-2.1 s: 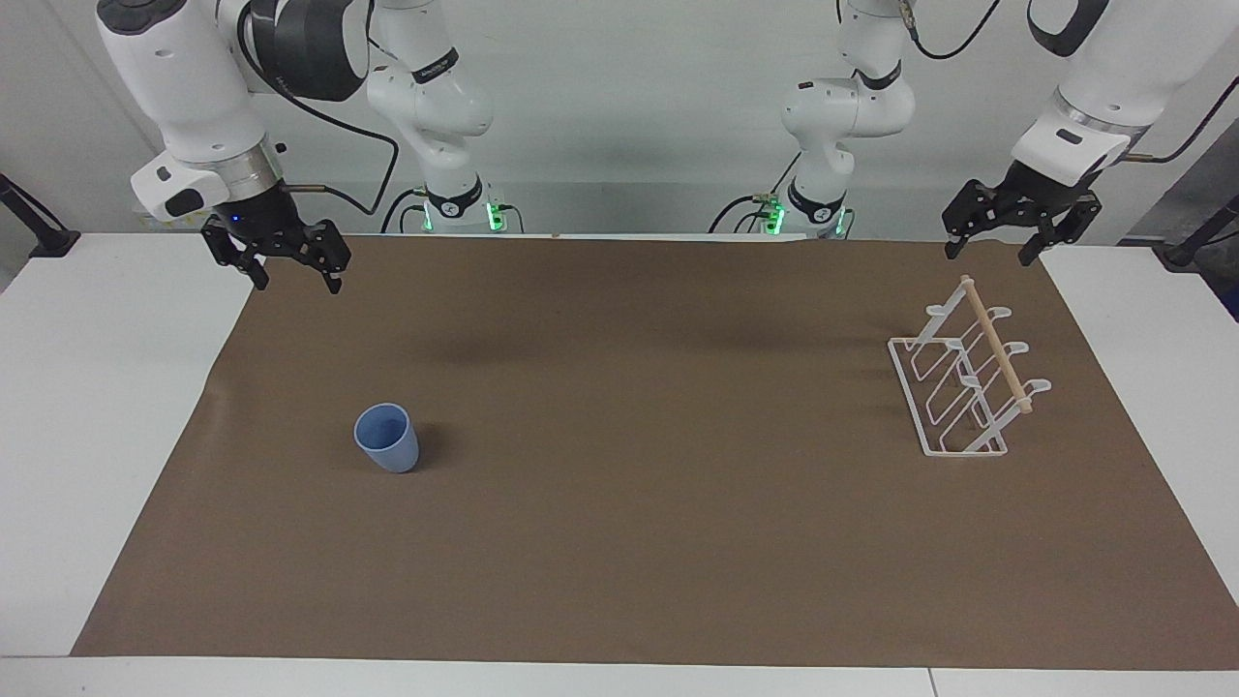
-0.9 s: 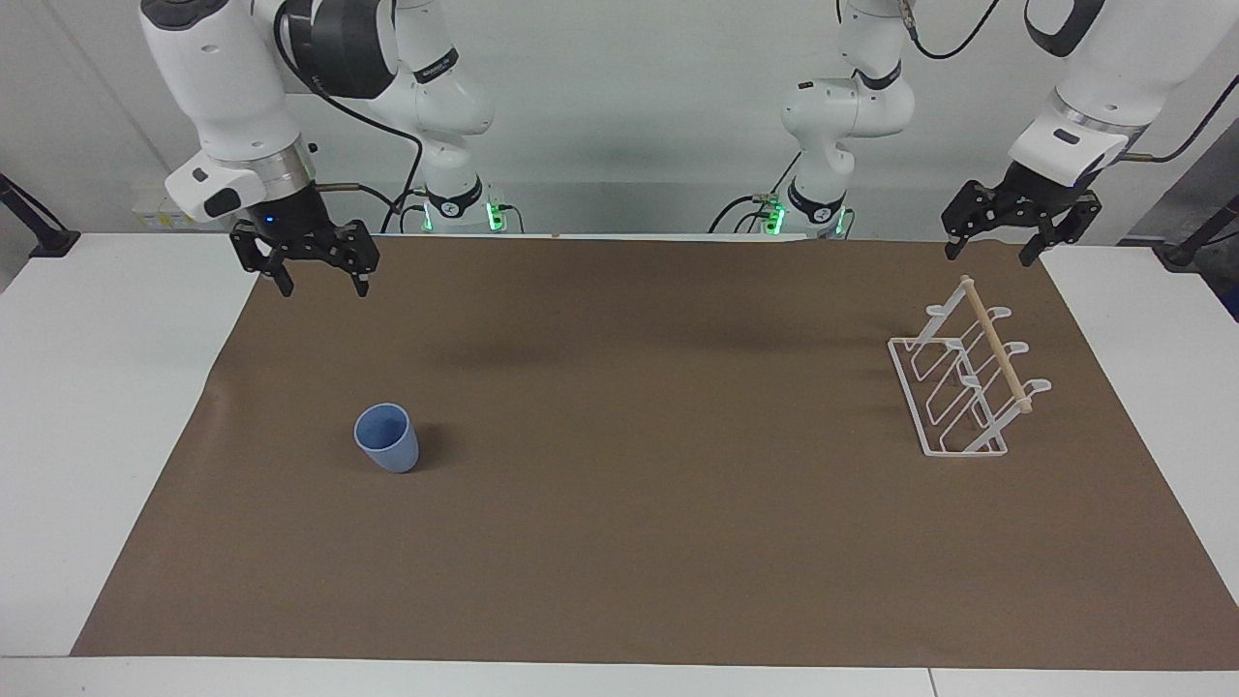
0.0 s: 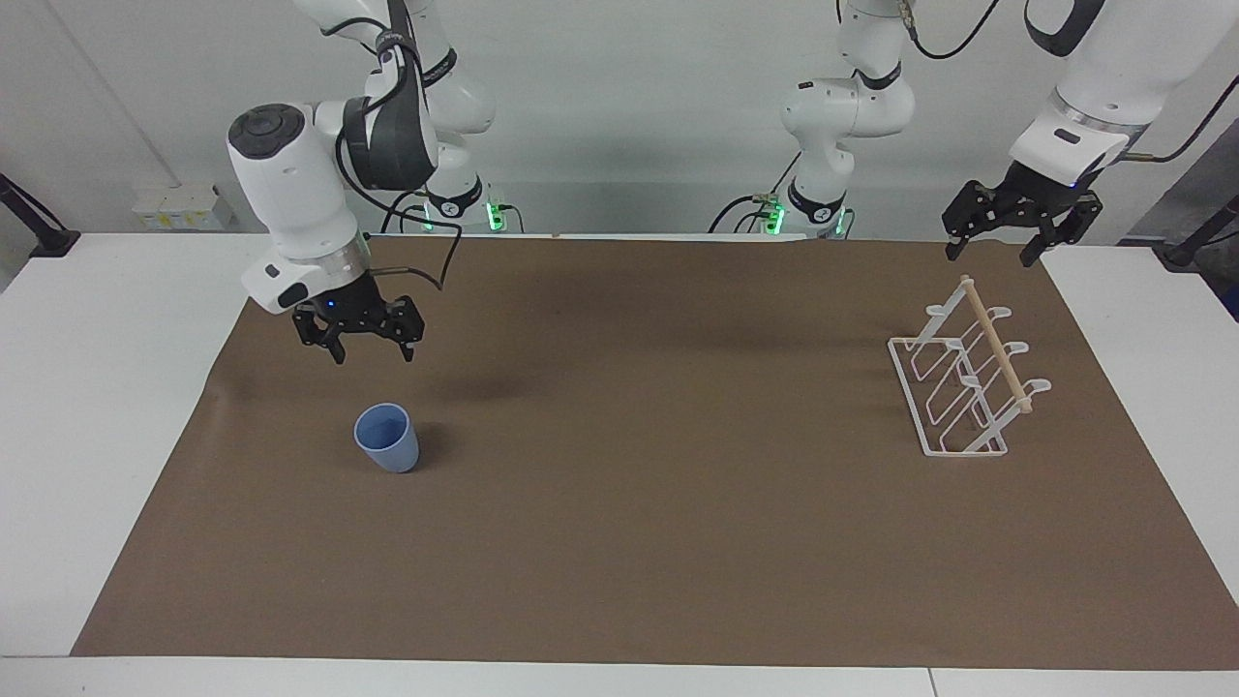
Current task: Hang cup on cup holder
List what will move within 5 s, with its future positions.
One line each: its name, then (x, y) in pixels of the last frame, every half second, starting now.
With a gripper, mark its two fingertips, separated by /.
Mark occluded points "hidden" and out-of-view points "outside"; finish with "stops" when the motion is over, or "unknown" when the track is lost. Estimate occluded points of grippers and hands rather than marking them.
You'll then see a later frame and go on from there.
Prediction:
blue cup: (387, 438) (387, 438) (387, 438) (387, 436) (383, 427) (366, 384) (370, 290) (426, 272) (617, 191) (742, 139) (742, 152)
robot's left gripper: (954, 255)/(1023, 260) (954, 255)/(1024, 260) (955, 255)/(1024, 260) (954, 255)/(1024, 260) (953, 255)/(1023, 260) (952, 256)/(1022, 261) (952, 259)/(1023, 265) (928, 254)/(996, 269) (892, 242)/(955, 278) (840, 215)/(884, 267) (808, 168)/(835, 223)
robot's right gripper: (361, 396)/(421, 393) (381, 419)/(439, 414) (395, 438)/(449, 433) (417, 441)/(432, 440) (412, 433)/(415, 433) (383, 347)/(386, 347) (424, 283)/(427, 281) (570, 217)/(572, 214) (671, 145)/(673, 142) (767, 109)/(769, 105) (763, 128)/(765, 124)

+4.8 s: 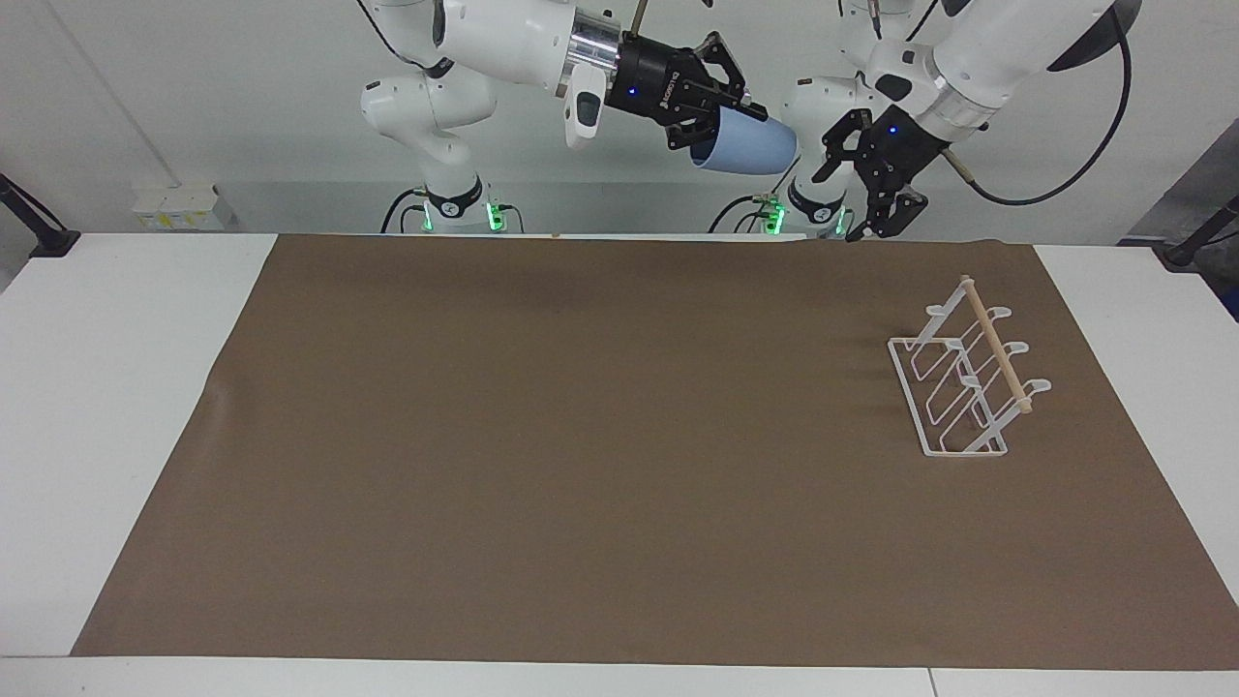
blue cup: (743, 143) (740, 167) (738, 167) (738, 167) (738, 167) (738, 165) (737, 163) (738, 161) (782, 192) (847, 225) (883, 257)
robot's left gripper: (820, 183)/(852, 238) (781, 158)/(806, 209) (760, 181)/(787, 229) (743, 165)/(769, 214) (737, 158)/(762, 208) (733, 168)/(753, 206) (733, 168)/(753, 206) (732, 167)/(751, 205) (785, 195)/(808, 228) (858, 221)/(882, 250) (933, 268)/(960, 294)
robot's right gripper: (766, 117)/(768, 113) (762, 142)/(764, 139) (762, 142)/(764, 139) (762, 144)/(764, 140) (762, 144)/(764, 140) (762, 141)/(764, 137) (761, 143)/(765, 136) (740, 166)/(772, 113) (734, 172)/(766, 118) (645, 255)/(686, 213) (473, 341)/(525, 319)

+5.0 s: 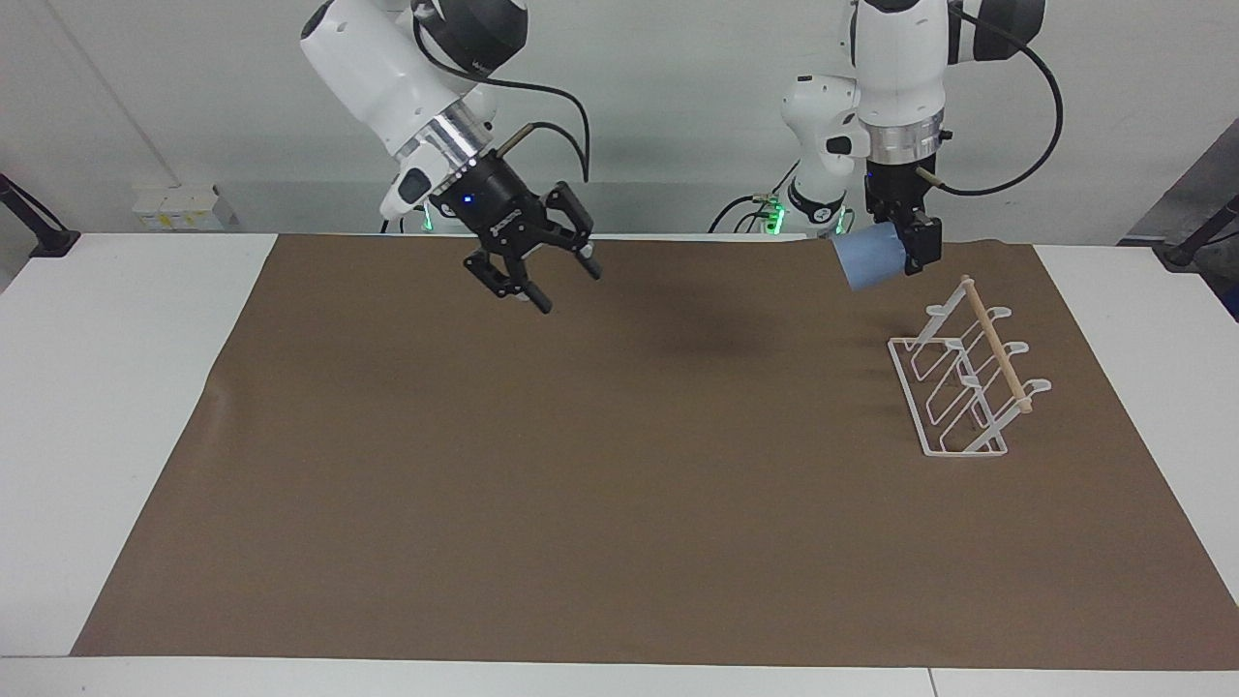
blue cup: (879, 254) (935, 293) (980, 327) (991, 337) (993, 349) (995, 358) (961, 385) (951, 404) stops
robot's left gripper: (928, 266)/(955, 292) (969, 284)/(996, 312) (1007, 304)/(1029, 336) (1017, 312)/(1039, 345) (1018, 324)/(1041, 356) (1021, 334)/(1043, 367) (1014, 331)/(1045, 369) (1011, 326)/(1046, 364) (956, 315)/(1019, 333) (927, 283)/(996, 293) (920, 274)/(989, 278)
robot's right gripper: (484, 337)/(535, 315) (375, 345)/(429, 339) (343, 287)/(394, 290) (342, 279)/(409, 282) (339, 277)/(405, 279) (347, 276)/(413, 277) (341, 274)/(408, 275) stops

